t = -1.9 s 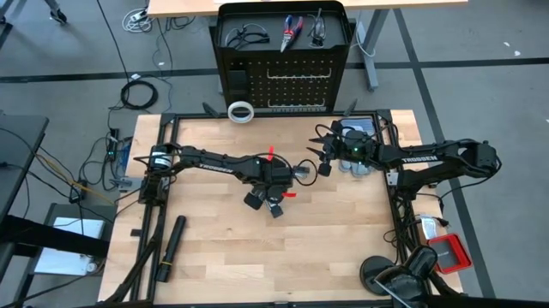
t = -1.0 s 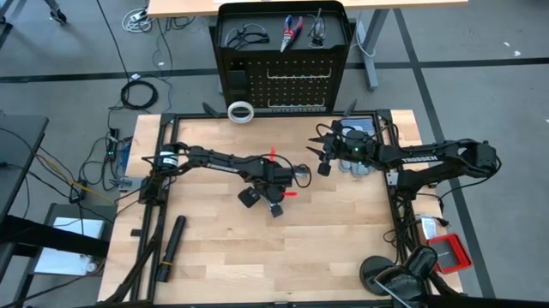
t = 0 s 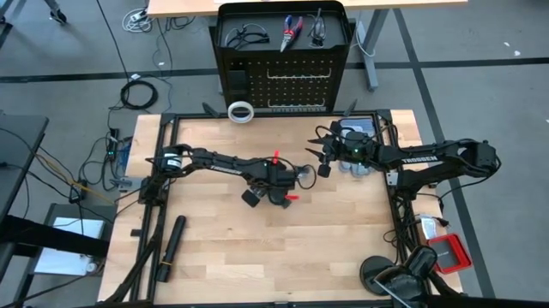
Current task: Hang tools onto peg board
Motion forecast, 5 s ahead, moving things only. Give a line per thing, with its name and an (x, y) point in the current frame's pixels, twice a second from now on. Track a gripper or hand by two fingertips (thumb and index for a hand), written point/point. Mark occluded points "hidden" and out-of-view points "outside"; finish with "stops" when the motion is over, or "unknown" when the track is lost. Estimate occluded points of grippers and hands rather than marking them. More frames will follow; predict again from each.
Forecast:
black and silver spirit level: (262, 190) (254, 210) (252, 214) (252, 214) (253, 213) (253, 193) (254, 142) (262, 120) (261, 133) (262, 142) (264, 143)
robot's left gripper: (268, 180)/(263, 185) (267, 168)/(266, 172) (258, 202)/(256, 208) (254, 204)/(251, 218) (252, 204)/(246, 222) (253, 196)/(251, 204) (247, 130)/(247, 138) (266, 114)/(267, 124) (266, 128)/(265, 138) (262, 138)/(262, 147) (263, 142)/(263, 151)
robot's right gripper: (306, 148)/(308, 141) (316, 144)/(318, 136) (316, 143)/(319, 136) (314, 144)/(317, 137) (314, 145)/(317, 138) (314, 145)/(317, 137) (314, 144)/(317, 137) (308, 149)/(310, 142) (296, 150)/(296, 139) (284, 148)/(282, 140) (279, 142)/(277, 138)

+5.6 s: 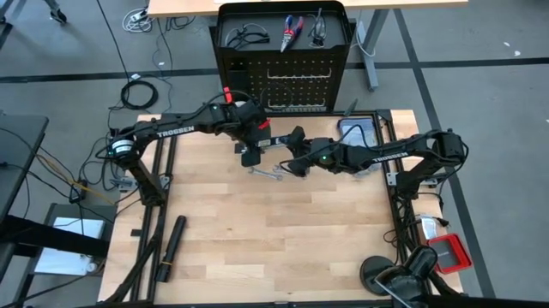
black and silver spirit level: (267, 144) (277, 124) (288, 105) (298, 86) (297, 82) (289, 83) (289, 76) (298, 85) (295, 105) (288, 128) (285, 141)
human hand: outside outside outside (371, 298)/(374, 283) (367, 295)/(369, 281) (360, 299)/(362, 287) (354, 291)/(356, 275) (368, 303)/(374, 293) outside outside outside
robot's left gripper: (263, 139)/(264, 153) (255, 133)/(256, 148) (256, 145)/(259, 159) (265, 153)/(268, 167) (263, 153)/(268, 166) (263, 153)/(268, 166) (263, 154)/(267, 167) (259, 147)/(264, 160) (260, 136)/(264, 149) stops
robot's right gripper: (281, 140)/(280, 138) (293, 125)/(292, 122) (308, 93)/(308, 90) (308, 87)/(308, 84) (305, 83)/(306, 79) (298, 86)/(299, 83) (297, 79)/(299, 76) (304, 87)/(305, 84) (309, 119)/(309, 116) (305, 137)/(305, 133) (302, 143)/(302, 140)

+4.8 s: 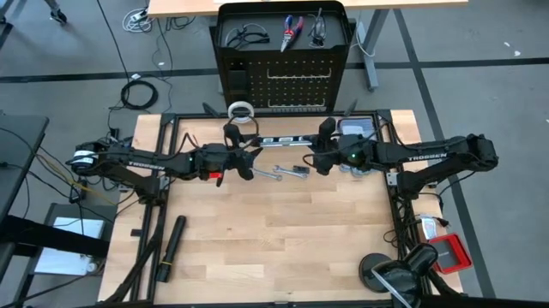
black and silver spirit level: (285, 141) (285, 141) (284, 140) (279, 138) (273, 137) (277, 133) (290, 113) (296, 97) (297, 86) (297, 78) (290, 89)
human hand: outside outside outside outside outside outside outside outside outside (340, 286)/(332, 264) (330, 295)/(329, 281)
robot's left gripper: (259, 134)/(262, 148) (261, 143)/(262, 146) (261, 143)/(261, 145) (258, 137)/(258, 139) (259, 136)/(259, 138) (261, 134)/(261, 138) (255, 133)/(258, 141) (255, 146)/(259, 154) stops
robot's right gripper: (303, 141)/(303, 138) (303, 143)/(303, 139) (301, 146)/(302, 137) (288, 148)/(289, 135) (278, 140)/(277, 129) (281, 136)/(280, 132) (288, 120)/(288, 116) (291, 89)/(292, 85) (287, 85)/(287, 82) (292, 78)/(292, 75) (290, 83)/(290, 80)

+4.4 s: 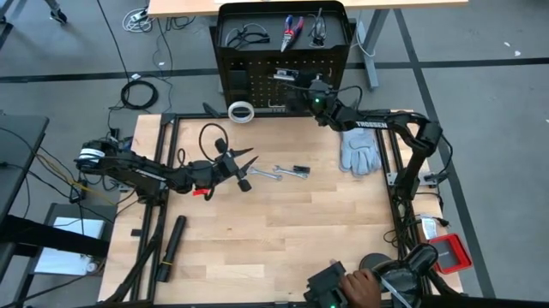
black and silver spirit level: (298, 76) (291, 87) (284, 98) (288, 87) (292, 82) (296, 79) (296, 78) (296, 76) stops
human hand: (341, 284)/(333, 261) (332, 293)/(330, 278) (323, 303)/(327, 294) (329, 285)/(317, 268) (336, 275)/(325, 256) (343, 271)/(334, 249) (343, 274)/(335, 252) (341, 281)/(335, 256) (341, 286)/(335, 260) outside outside
robot's left gripper: (253, 148)/(257, 156) (253, 149)/(257, 156) (253, 148)/(257, 156) (253, 149)/(257, 156) (253, 149)/(257, 156) (253, 149)/(257, 156) (253, 149)/(257, 156) (253, 149)/(257, 156) (253, 149)/(257, 157) (252, 150)/(257, 157) (256, 161)/(259, 169)
robot's right gripper: (293, 77)/(294, 74) (291, 80)/(291, 77) (276, 97)/(276, 94) (279, 88)/(279, 85) (287, 80)/(288, 77) (293, 80)/(294, 74) (292, 79)/(294, 70) (297, 71)/(302, 63) (287, 80)/(291, 72) (272, 129)/(274, 119) (285, 174)/(285, 165)

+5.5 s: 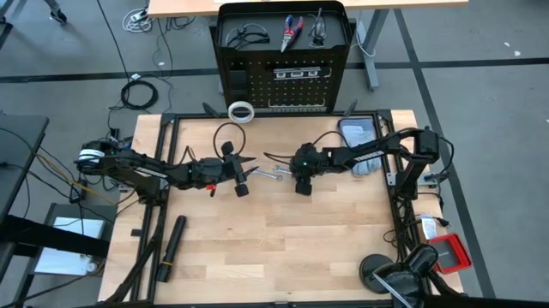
robot's right gripper: (294, 177)/(295, 169) (294, 172)/(294, 165) (299, 167)/(300, 160) (301, 173)/(302, 165) (301, 169)/(301, 165) (282, 141)/(282, 138) (286, 112)/(286, 110) (295, 106)/(296, 101) (293, 111)/(295, 102) (285, 112)/(288, 103) (286, 168)/(287, 158)

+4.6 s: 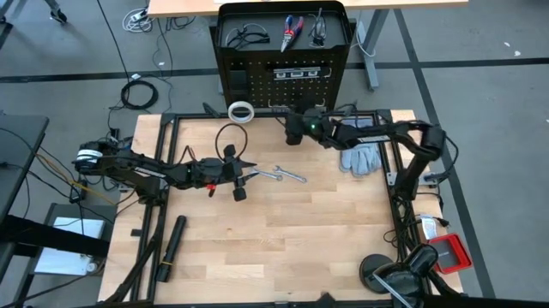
larger silver wrench: (290, 174) (290, 174) (290, 174) (290, 173) (290, 173) (292, 174) (293, 174) (294, 175) (297, 175) (296, 167) (295, 158)
robot's left gripper: (257, 164)/(259, 172) (255, 161)/(258, 168) (256, 160)/(259, 167) (256, 159)/(259, 167) (258, 160)/(260, 167) (274, 162)/(276, 170) (285, 171)/(286, 178) (292, 170)/(292, 178) (294, 172)/(294, 179) (297, 174)/(297, 175) (293, 158)/(293, 158)
robot's right gripper: (284, 117)/(287, 107) (289, 173)/(290, 163) (294, 179)/(296, 170) (299, 184)/(300, 175) (299, 175)/(299, 175) (299, 173)/(299, 173) (298, 173)/(298, 173) (299, 176)/(299, 171) (307, 177)/(308, 171) (306, 177)/(307, 171) (305, 166)/(307, 160)

